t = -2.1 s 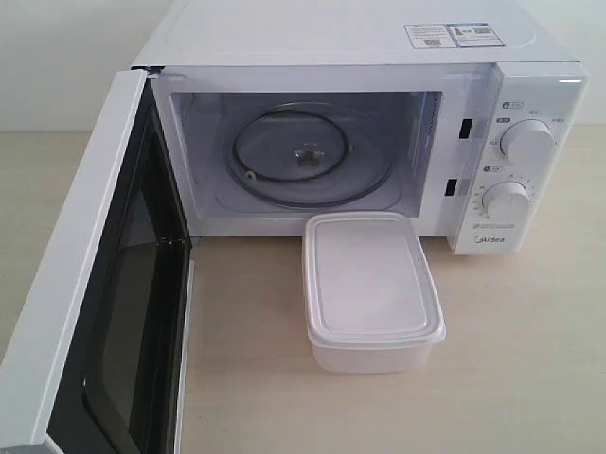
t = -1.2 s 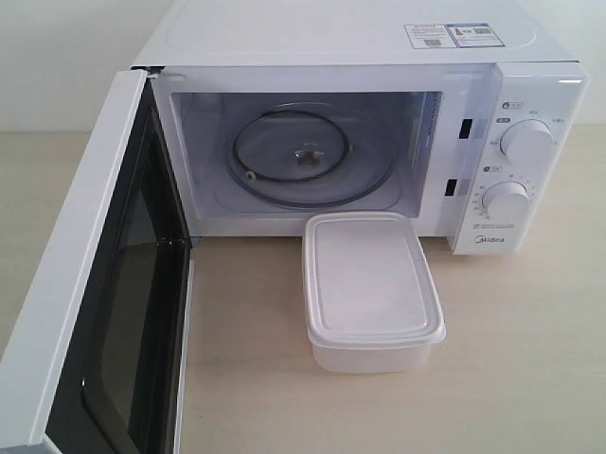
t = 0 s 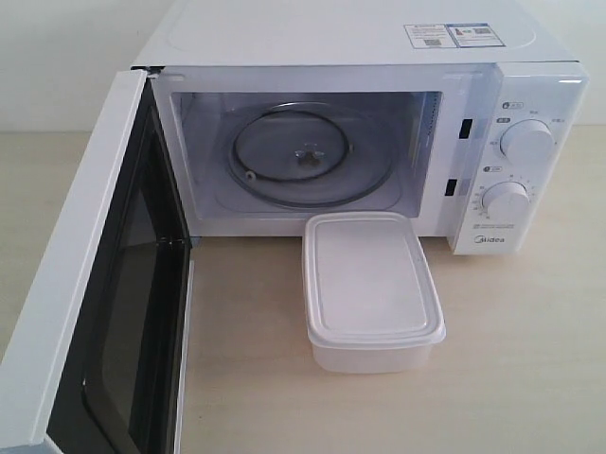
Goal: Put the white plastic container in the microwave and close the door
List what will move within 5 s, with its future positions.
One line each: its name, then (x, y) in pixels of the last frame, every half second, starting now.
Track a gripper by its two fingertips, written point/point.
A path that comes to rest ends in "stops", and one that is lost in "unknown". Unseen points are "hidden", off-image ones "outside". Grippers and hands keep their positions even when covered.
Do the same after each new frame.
robot's right gripper: outside outside outside (511, 168)/(511, 168) (476, 193)/(476, 193) (452, 202)/(453, 204) (441, 230)/(460, 250) (418, 266)/(440, 282) (417, 264)/(438, 279) (410, 262)/(430, 277) (409, 270)/(430, 282)

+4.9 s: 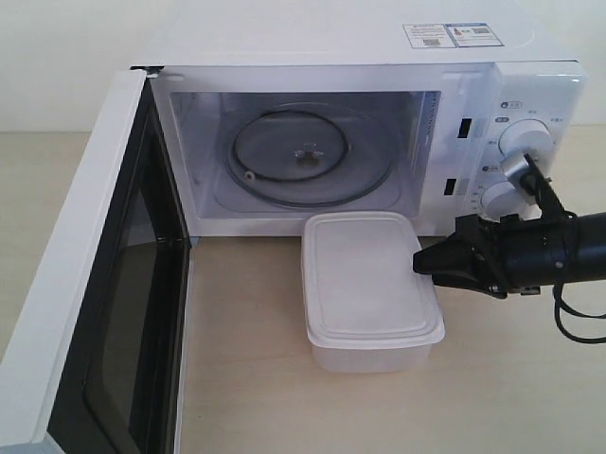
white plastic container: (371, 291) (371, 295) (374, 326) (382, 335) (390, 344) (395, 300) (412, 281) (445, 285) (480, 266) (516, 247) (536, 231)
robot's right gripper: (411, 263)/(431, 277) (410, 274)/(416, 278) (423, 293)/(430, 297) (444, 319)/(451, 323) (459, 312)/(467, 316) (476, 278)/(483, 283) (496, 266)/(501, 273) (538, 270)/(544, 278) (598, 257)/(603, 267) outside outside

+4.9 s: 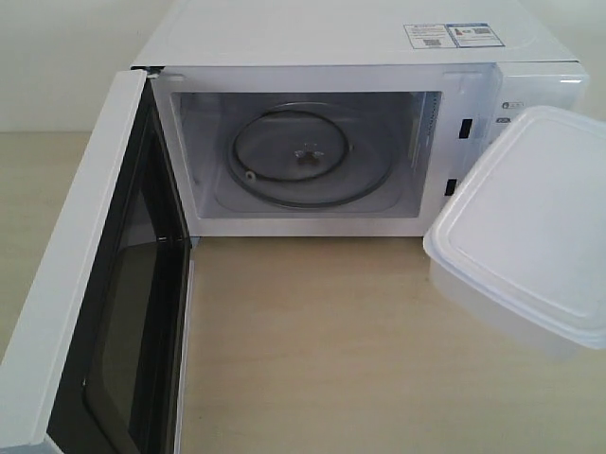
white plastic container: (544, 232) (500, 230) (419, 248) (348, 238) (304, 203) (296, 182) (296, 167) (299, 161) (298, 154) (303, 150) (308, 150)
robot's right gripper: outside (596, 270)/(598, 279) (502, 262)/(505, 271) (423, 252)/(427, 261) (360, 207)/(364, 215) (348, 179)/(351, 188) (344, 169)/(346, 177) (343, 174)/(346, 182) (339, 149)/(342, 157) (338, 153)/(341, 161) (343, 149)/(349, 162)

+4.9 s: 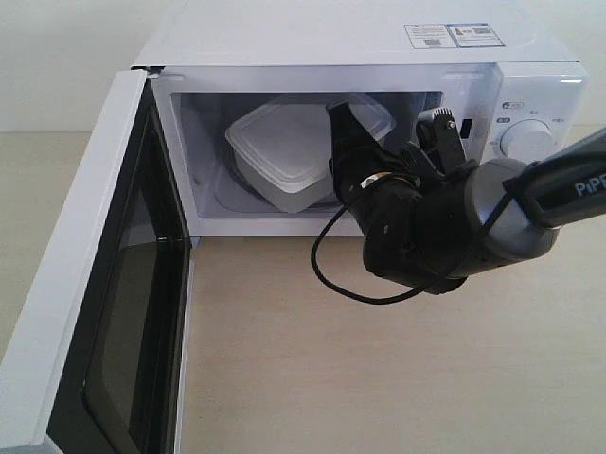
robot's right gripper: (345, 152)/(348, 159) (332, 149)/(346, 181) (340, 154)/(358, 186) (360, 178)/(385, 208) (341, 239)/(381, 250) (410, 363)/(417, 360) (524, 290)/(524, 290) outside (429, 25)/(429, 25) outside outside

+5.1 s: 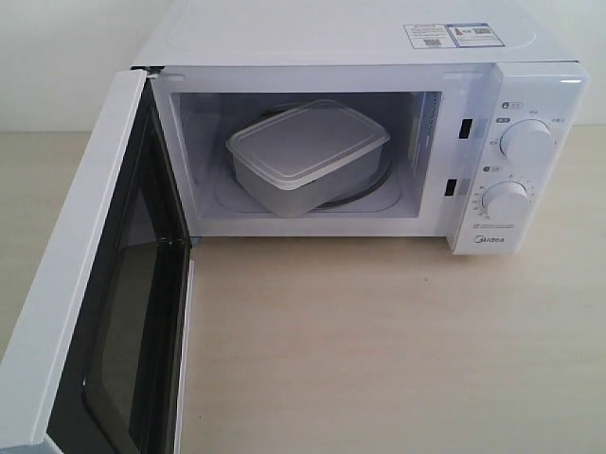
white microwave door: (110, 288) (110, 288) (110, 288) (110, 288) (110, 288) (110, 288) (110, 288) (110, 288) (125, 287) (200, 282) (284, 257)
robot's left gripper: outside outside outside outside outside outside outside outside (43, 281)/(45, 284) (164, 252)/(167, 254) (261, 178)/(264, 180)

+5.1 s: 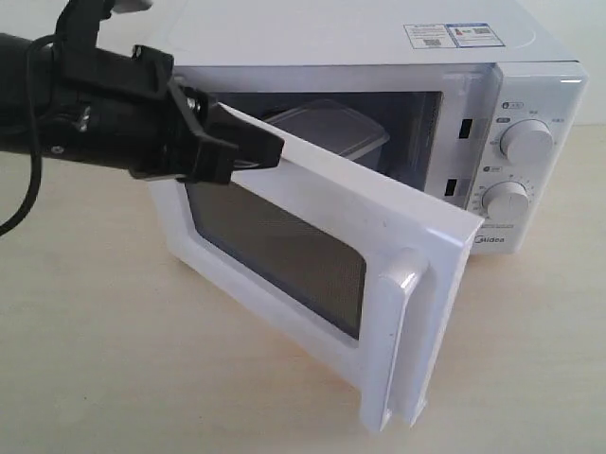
white microwave door: (303, 248) (307, 240) (312, 231) (316, 223) (316, 223) (316, 223) (319, 194) (319, 179) stops
robot's left gripper: (280, 151)/(283, 153) (276, 89)/(279, 91) (263, 66)/(266, 68) (261, 65)/(265, 67) (261, 65)/(265, 67) (260, 60)/(263, 62) (259, 62)/(262, 64) (257, 67)/(260, 69) (256, 64)/(260, 67) (254, 59)/(258, 62) (254, 59)/(258, 62)
robot's right gripper: outside outside outside outside (535, 88)/(535, 89) (383, 161)/(383, 161) (387, 146)/(387, 146) (498, 59)/(498, 59) (565, 91)/(565, 91) (469, 124)/(469, 124) (406, 113)/(406, 113)

